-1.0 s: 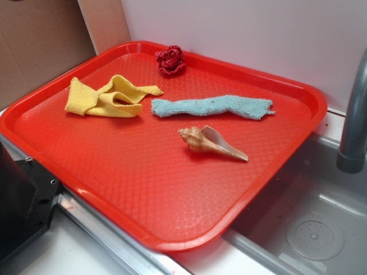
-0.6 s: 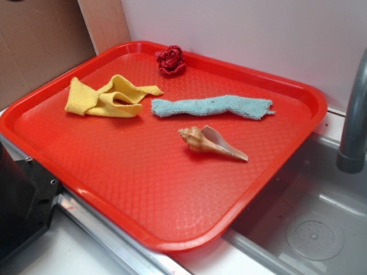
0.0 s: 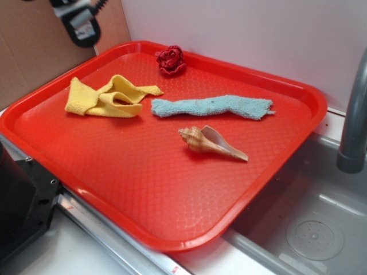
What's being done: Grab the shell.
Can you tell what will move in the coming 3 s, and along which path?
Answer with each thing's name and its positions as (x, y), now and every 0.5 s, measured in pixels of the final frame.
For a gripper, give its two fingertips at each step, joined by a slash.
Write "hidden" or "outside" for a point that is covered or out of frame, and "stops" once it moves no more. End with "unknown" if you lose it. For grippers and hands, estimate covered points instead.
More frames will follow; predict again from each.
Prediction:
tan spiral seashell: (210, 143) (210, 143) (210, 143) (212, 141) (197, 117) (138, 58) (98, 23)
robot's right gripper: (80, 17)/(95, 38) (160, 67)/(169, 99) (186, 118)/(195, 152) (203, 132)/(211, 159) (185, 116)/(198, 137) (123, 56)/(149, 64) (77, 27)/(106, 30)

